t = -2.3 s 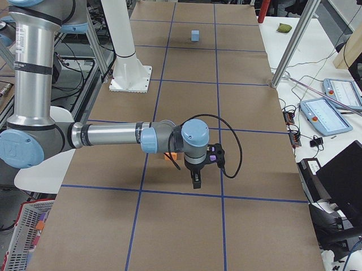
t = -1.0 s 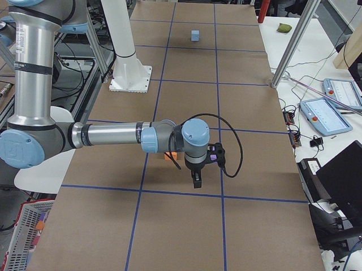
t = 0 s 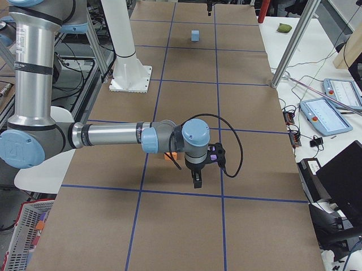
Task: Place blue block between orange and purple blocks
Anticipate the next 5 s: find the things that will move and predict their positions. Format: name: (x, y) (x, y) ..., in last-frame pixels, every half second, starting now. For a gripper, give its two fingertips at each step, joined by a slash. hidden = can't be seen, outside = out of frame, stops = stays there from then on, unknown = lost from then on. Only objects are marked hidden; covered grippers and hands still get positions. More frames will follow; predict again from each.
light blue block: (195, 36) (195, 36) (195, 36) (195, 36) (195, 36) (194, 35) (198, 41) (201, 49) (199, 66) (199, 73) (199, 77)
robot's left gripper: (207, 14)/(208, 19) (201, 25)/(201, 31) (197, 31)/(197, 36) (194, 33)/(194, 39) (194, 35)/(194, 40) (193, 35)/(193, 38) (198, 34)/(198, 38) (199, 50)/(200, 54) (198, 68)/(198, 72) (197, 76)/(197, 80) (198, 77)/(198, 82)

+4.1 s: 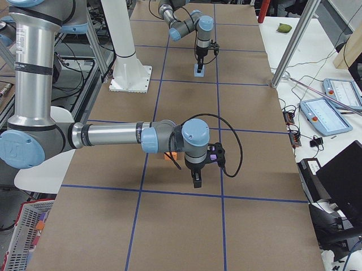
light blue block: (199, 71) (199, 74) (199, 78) stops
robot's left gripper: (198, 71)/(198, 75) (197, 77)/(197, 81) (198, 77)/(198, 82) (199, 72)/(199, 80) (200, 51)/(200, 59) (201, 32)/(200, 39) (204, 18)/(202, 25) (206, 8)/(203, 15) stops
robot's right gripper: (194, 164)/(196, 184) (194, 163)/(197, 182) (195, 160)/(197, 180) (199, 153)/(201, 172) (214, 120)/(217, 137) (217, 74)/(217, 88) (202, 59)/(202, 69) (197, 65)/(197, 73) (197, 72)/(197, 80) (198, 75)/(198, 83) (198, 77)/(198, 84)

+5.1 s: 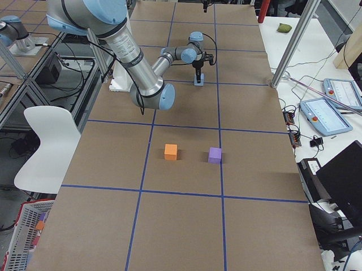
light blue block: (199, 80) (203, 85) (207, 91) (211, 96) (206, 132) (202, 142) (197, 147) (194, 151) stops
robot's left gripper: (207, 7)/(204, 15) (208, 4)/(206, 11) outside/(207, 4) outside/(208, 4) outside/(207, 4) stops
robot's right gripper: (198, 78)/(199, 83) (201, 72)/(201, 78) (207, 83)/(207, 89) (210, 108)/(211, 115) (205, 133)/(206, 141) (201, 146)/(202, 154) (195, 147)/(196, 155) (193, 147)/(193, 155) (193, 149)/(193, 157) (193, 144)/(194, 157) (202, 141)/(202, 156)

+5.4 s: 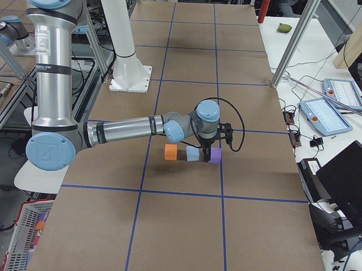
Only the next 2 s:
robot's left gripper: outside/(205, 5) outside/(205, 1) outside stops
robot's right gripper: (205, 142)/(206, 159) (206, 151)/(209, 170) (199, 158)/(202, 178) (196, 163)/(197, 183) (194, 166)/(195, 186)

